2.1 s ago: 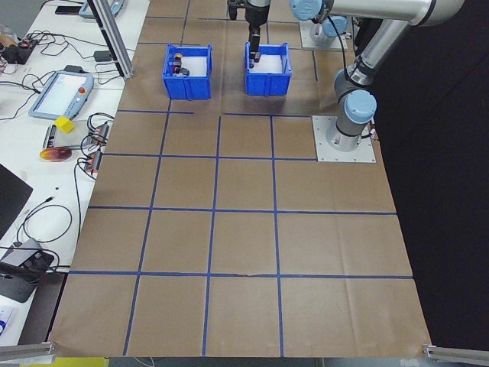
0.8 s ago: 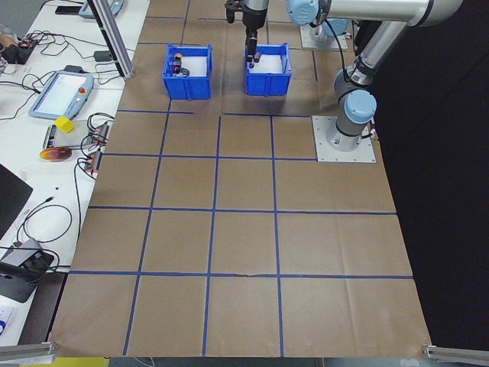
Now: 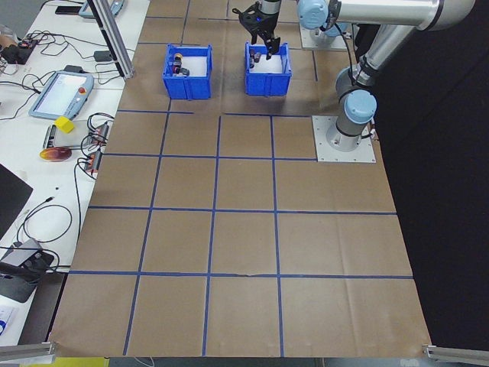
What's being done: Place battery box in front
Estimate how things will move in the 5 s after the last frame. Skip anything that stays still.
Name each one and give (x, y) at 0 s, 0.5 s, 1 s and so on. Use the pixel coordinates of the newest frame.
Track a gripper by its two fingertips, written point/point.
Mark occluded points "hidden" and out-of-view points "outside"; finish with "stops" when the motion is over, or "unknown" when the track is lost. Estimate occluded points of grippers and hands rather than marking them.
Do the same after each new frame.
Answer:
blue bin with dark cylindrical batteries: (268, 70) (268, 70) (268, 70) (268, 70) (268, 70) (268, 70) (268, 70) (268, 69) (265, 66) (250, 64) (234, 61)
blue bin with push buttons: (188, 72) (188, 72) (188, 72) (188, 72) (188, 72) (188, 72) (188, 72) (186, 68) (179, 54) (183, 38) (189, 22)
left gripper: outside outside outside (192, 33)/(213, 35) (195, 55)/(216, 55) (197, 71)/(217, 70) (200, 70)/(213, 69) (201, 64)/(208, 63) (197, 48)/(203, 49) outside outside
right gripper: (268, 60)/(253, 47) (280, 59)/(263, 49) (292, 57)/(273, 50) (301, 57)/(280, 53) (299, 58)/(279, 56) (297, 60)/(277, 59) (294, 63)/(277, 63) (290, 65)/(278, 64) (288, 60)/(282, 60) (273, 57)/(268, 56) (256, 54)/(251, 53)

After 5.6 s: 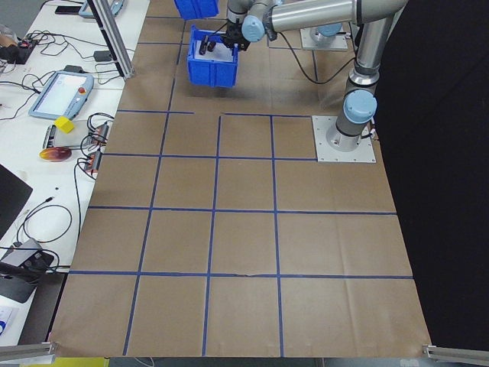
blue bin with dark cylindrical batteries: (213, 58) (192, 59) (179, 61) (181, 67) stops
blue bin with push buttons: (196, 3) hidden hidden hidden (231, 5) (236, 15) (242, 27) (247, 38) (249, 46) (251, 55) (253, 61)
left gripper: outside outside outside outside outside outside outside (265, 31)/(270, 31) (267, 39)/(272, 39) (268, 47)/(274, 47) (268, 53)/(276, 53)
right gripper: (236, 50)/(231, 50) (211, 52)/(206, 51) (198, 53)/(189, 51) (209, 51)/(190, 48) (221, 43)/(200, 37) (233, 42)/(219, 35) (246, 44)/(240, 37) (255, 46)/(255, 38) (254, 48)/(254, 40) (252, 50)/(253, 43) (252, 51)/(252, 44)

